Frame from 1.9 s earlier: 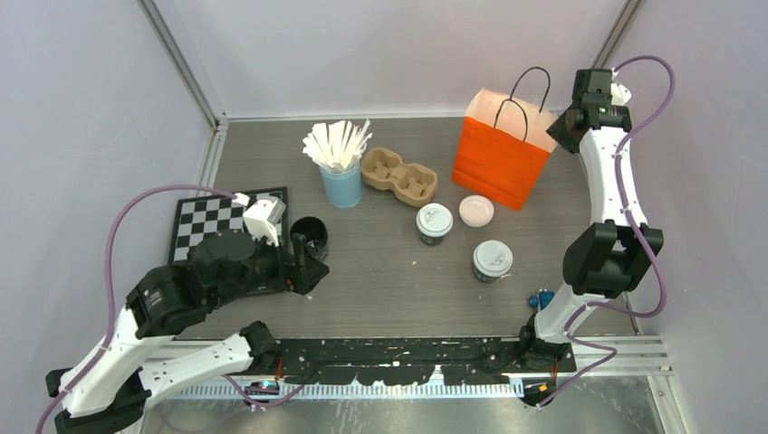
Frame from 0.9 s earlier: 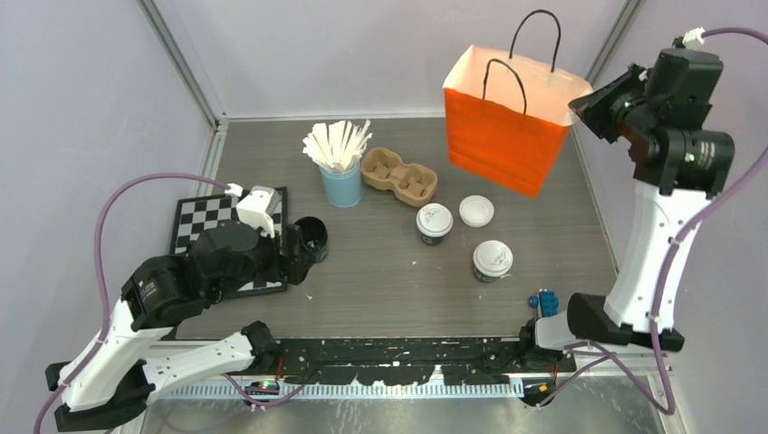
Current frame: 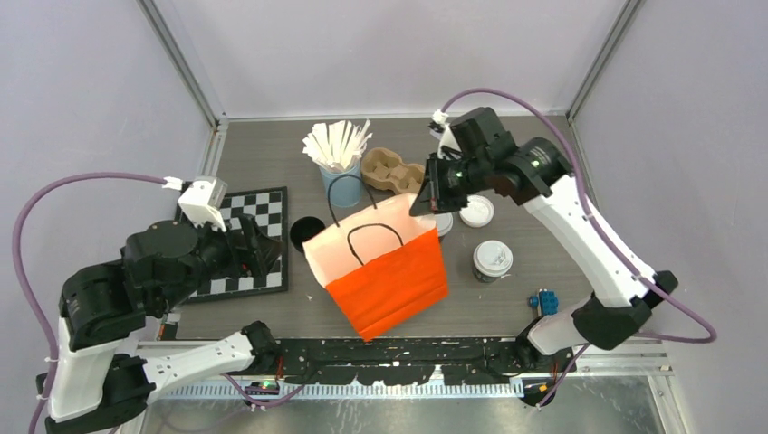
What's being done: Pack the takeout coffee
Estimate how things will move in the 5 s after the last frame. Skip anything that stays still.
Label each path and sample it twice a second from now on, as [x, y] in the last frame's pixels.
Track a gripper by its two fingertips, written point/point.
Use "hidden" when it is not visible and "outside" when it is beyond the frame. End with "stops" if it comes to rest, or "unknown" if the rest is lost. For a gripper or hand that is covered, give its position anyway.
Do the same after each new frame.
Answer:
orange paper bag: [378, 264] [372, 266] [366, 267] [362, 269] stops
robot's left gripper: [252, 236]/[286, 241] [267, 255]/[299, 260] [273, 233]/[308, 239] [301, 248]/[333, 259] [314, 260]/[318, 262] [312, 258]/[318, 261] [311, 258]/[319, 262] [310, 259]/[319, 262] [309, 259]/[319, 262] [313, 256]/[322, 259] [314, 255]/[324, 259]
robot's right gripper: [413, 213]/[414, 213] [385, 216]/[389, 214] [396, 201]/[396, 200] [414, 161]/[433, 156] [405, 161]/[421, 156] [396, 169]/[409, 163] [391, 171]/[402, 164] [390, 175]/[401, 166] [393, 174]/[400, 168] [395, 174]/[403, 168] [398, 162]/[407, 156]

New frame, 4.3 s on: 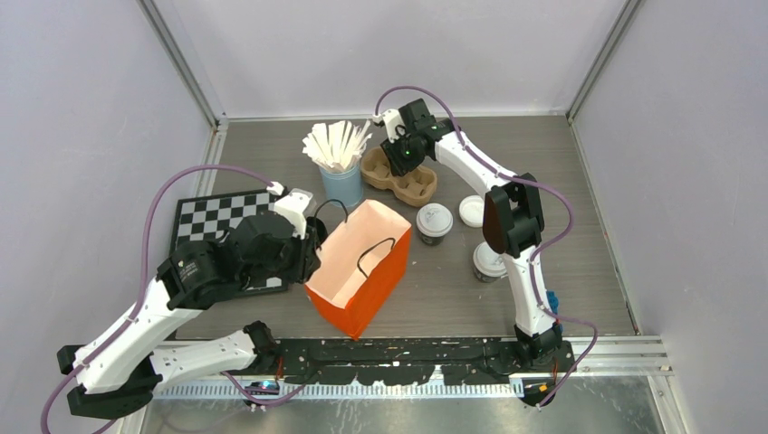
orange paper bag: [358, 267] [358, 267] [358, 267] [358, 267] [358, 267] [358, 267] [358, 267] [359, 267] [369, 268] [386, 274] [392, 275]
brown cardboard cup carrier: [398, 176] [398, 176] [398, 176] [398, 176] [398, 176] [398, 176] [398, 174] [406, 158] [429, 135] [448, 150] [449, 181]
robot's left gripper: [310, 258]/[319, 261] [315, 255]/[325, 259] [314, 256]/[324, 259] [314, 256]/[324, 259] [314, 256]/[325, 259] [314, 256]/[325, 259] [314, 256]/[325, 259] [315, 256]/[325, 259] [333, 252]/[333, 252] [346, 263]/[347, 264] [367, 247]/[369, 250]
robot's right gripper: [394, 174]/[401, 168] [400, 163]/[405, 159] [395, 166]/[407, 156] [394, 176]/[405, 166] [394, 179]/[404, 169] [395, 177]/[402, 170] [393, 173]/[401, 166] [397, 165]/[405, 159] [418, 126]/[429, 121] [449, 160]/[460, 152] [438, 192]/[447, 181]

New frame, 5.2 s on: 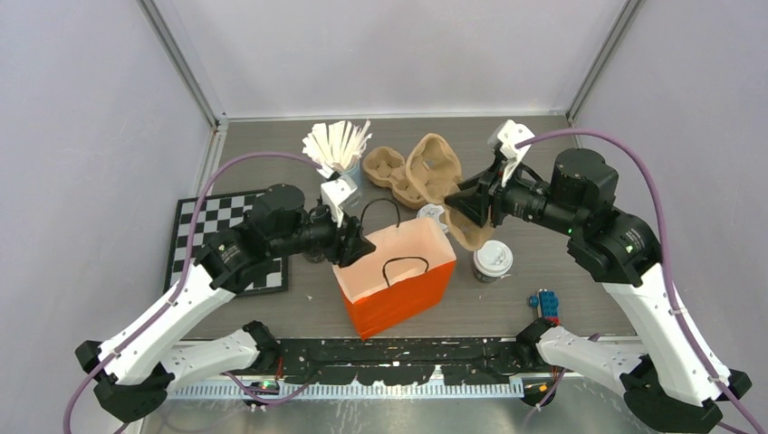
orange paper bag: [395, 276] [393, 276] [393, 274] [393, 272] [392, 265] [390, 253] [389, 252] [391, 255] [392, 258] [392, 254] [397, 252]
brown cardboard cup carrier: [449, 192] [440, 202] [425, 216] [410, 230] [399, 239] [393, 241] [388, 227] [384, 221] [386, 226] [392, 240] [396, 244]
robot's left gripper: [363, 230]/[375, 246] [323, 241]/[341, 242] [324, 273]/[343, 270] [340, 270]/[341, 270] [339, 240]/[345, 241] [330, 245]/[345, 244] [339, 243]/[342, 242] [346, 249]/[347, 249] [348, 251]/[349, 252] [332, 255]/[339, 256] [326, 250]/[338, 250]
robot's right gripper: [447, 197]/[456, 185] [440, 206]/[447, 193] [425, 222]/[430, 207] [411, 236]/[414, 220] [399, 247]/[401, 231] [394, 248]/[396, 232] [389, 236]/[391, 220] [382, 227]/[383, 211] [382, 234]/[383, 219] [395, 245]/[395, 231] [393, 254]/[392, 240]

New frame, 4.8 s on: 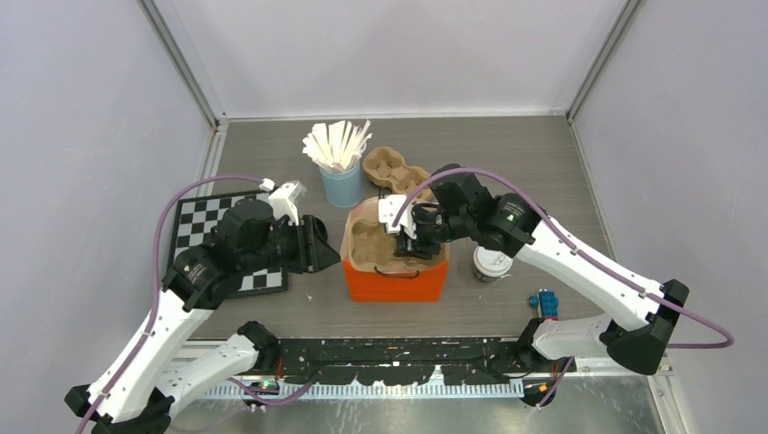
robot's left gripper: [328, 254]/[339, 256] [323, 236]/[337, 235] [327, 221]/[341, 218] [342, 215]/[355, 214] [366, 201]/[377, 200] [388, 203]/[392, 200] [395, 188]/[396, 187] [368, 184]/[381, 173] [340, 215]/[354, 207] [345, 227]/[357, 222] [349, 231]/[349, 231]

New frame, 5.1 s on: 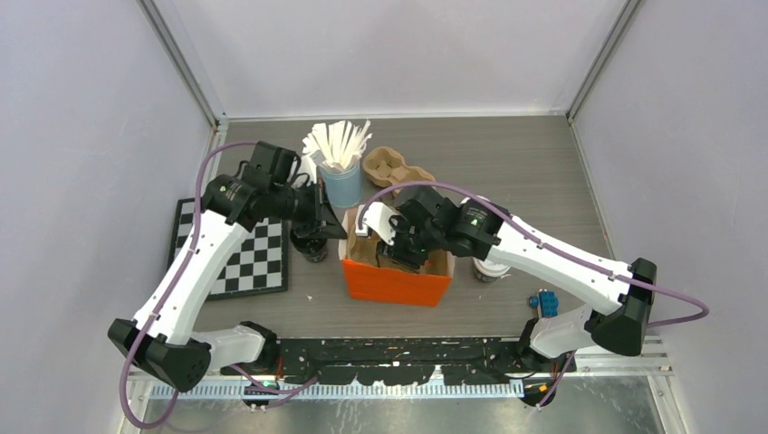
orange paper bag: [396, 258] [393, 262] [390, 262] [385, 260] [384, 259] [384, 260] [384, 260] [379, 260] [376, 261] stops
brown cardboard cup carrier: [396, 259] [393, 265] [390, 270] [386, 271] [384, 271] [384, 271] [384, 271] [379, 271] [376, 272] stops
robot's left gripper: [346, 235]/[346, 235] [340, 241]/[341, 241] [335, 245]/[343, 242] [331, 246]/[342, 243] [331, 245]/[336, 245] [317, 247]/[349, 245] [315, 249]/[344, 247] [324, 245]/[342, 243] [321, 247]/[324, 247] [303, 252]/[337, 253] [297, 250]/[332, 251]
robot's right gripper: [395, 259]/[398, 246] [392, 267]/[396, 252] [392, 270]/[396, 251] [380, 259]/[389, 235] [373, 248]/[386, 223] [352, 233]/[370, 212] [344, 147]/[369, 141] [433, 152]/[460, 156] [434, 199]/[465, 200] [424, 215]/[456, 209] [422, 217]/[453, 207]

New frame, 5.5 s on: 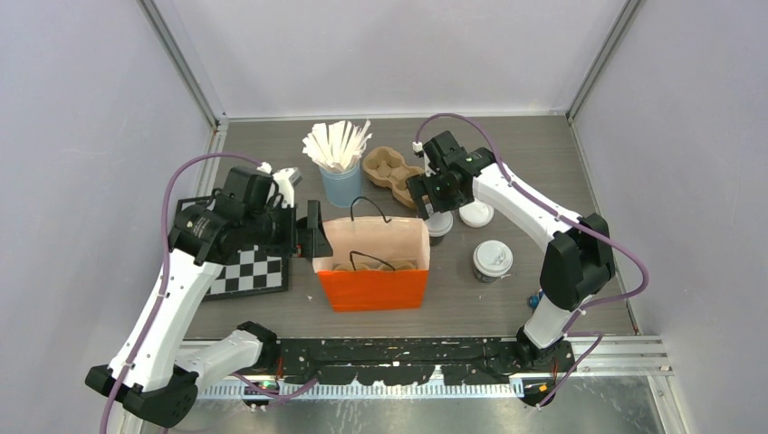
orange paper bag: [372, 264] [372, 264] [372, 264] [372, 264] [372, 264] [373, 263] [381, 256] [388, 249] stops
brown cardboard cup carrier: [373, 275] [373, 275] [373, 275] [373, 275] [373, 275] [374, 274] [381, 269] [388, 265] stops
black coffee cup with white lid: [433, 223] [433, 223] [433, 223] [433, 223] [435, 217] [445, 186] [438, 185] [429, 185] [393, 197] [377, 202] [378, 198]
robot's left gripper: [296, 251]/[331, 251] [297, 249]/[332, 250] [297, 249]/[332, 250] [298, 249]/[333, 251] [300, 249]/[330, 250] [314, 243]/[321, 243] [330, 228]/[331, 228] [341, 218]/[345, 217] [336, 215]/[348, 212] [333, 222]/[344, 219] [333, 224]/[343, 221]
robot's right gripper: [421, 219]/[451, 208] [421, 222]/[450, 210] [421, 223]/[450, 211] [420, 226]/[448, 213] [424, 223]/[451, 211] [437, 181]/[469, 171] [455, 164]/[491, 152] [434, 196]/[464, 174] [400, 211]/[426, 185] [385, 214]/[410, 186] [383, 209]/[409, 182]

